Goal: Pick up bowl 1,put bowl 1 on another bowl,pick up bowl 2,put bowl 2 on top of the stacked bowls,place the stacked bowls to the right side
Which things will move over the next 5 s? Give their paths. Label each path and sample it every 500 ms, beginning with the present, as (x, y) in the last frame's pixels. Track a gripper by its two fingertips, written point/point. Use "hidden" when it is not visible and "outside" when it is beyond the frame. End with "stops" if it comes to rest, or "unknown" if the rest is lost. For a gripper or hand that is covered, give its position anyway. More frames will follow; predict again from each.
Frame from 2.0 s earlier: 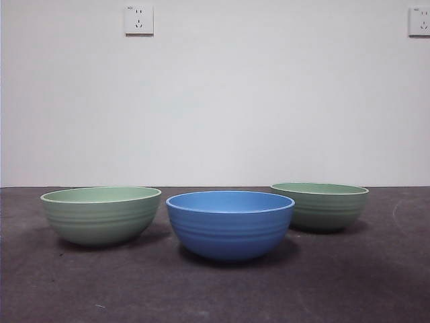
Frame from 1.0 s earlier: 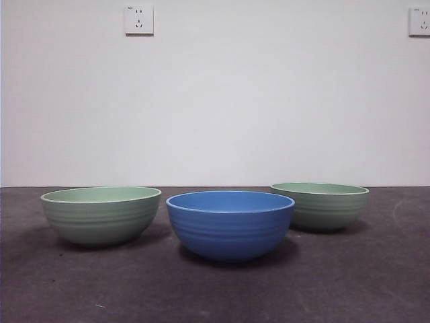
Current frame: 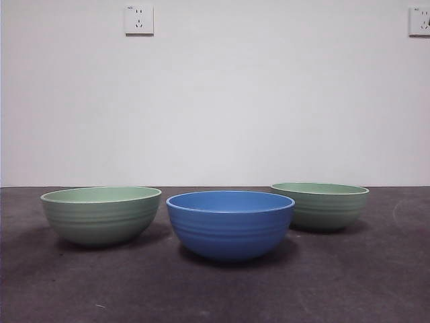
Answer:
green bowl: (320, 207) (320, 207) (320, 207) (319, 203) (318, 194) (281, 161) (237, 179) (231, 207) stops
green bowl: (101, 216) (101, 216) (101, 216) (101, 216) (101, 216) (101, 216) (101, 216) (101, 216) (101, 216) (101, 215) (103, 187)
left gripper: outside outside outside outside outside outside outside outside (3, 161)/(57, 144) (35, 222)/(78, 210) (58, 188)/(68, 186)
right gripper: outside (377, 83)/(429, 104) (361, 133)/(422, 153) (351, 177)/(399, 193) (351, 186)/(371, 193) (318, 158)/(327, 162) (276, 170)/(289, 174) (271, 166)/(295, 174) (285, 57)/(310, 70) outside (376, 0)/(399, 2)

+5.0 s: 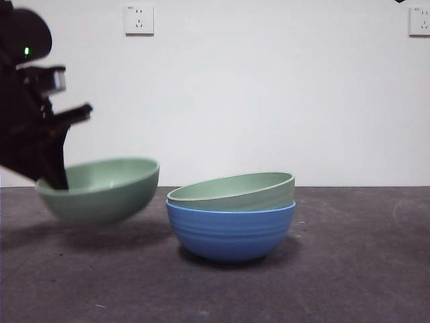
green bowl: (231, 207) (231, 207) (235, 210) (245, 211) (245, 211) (244, 211) (240, 213) (253, 191) (330, 181) (349, 193) (351, 196)
green bowl: (98, 192) (198, 111) (235, 182) (243, 192) (243, 192) (242, 192) (239, 191) (252, 170) (330, 163) (349, 178) (351, 182)
blue bowl: (230, 226) (231, 226) (234, 227) (245, 230) (245, 230) (244, 230) (240, 231) (253, 208) (330, 195) (349, 206) (351, 208)
left gripper: (54, 192)/(64, 191) (150, 111)/(160, 106) (184, 181)/(197, 178) (181, 174)/(208, 164) (177, 118)/(206, 108) outside outside outside outside outside outside
right gripper: (376, 0)/(398, 2) (376, 0)/(404, 6) (376, 0)/(413, 11) (376, 3)/(420, 21) (325, 68)/(381, 94) (260, 162)/(319, 184) (277, 189)/(308, 207) (291, 173)/(315, 187) (364, 168)/(384, 180) (383, 184)/(400, 196) (377, 186)/(400, 203)

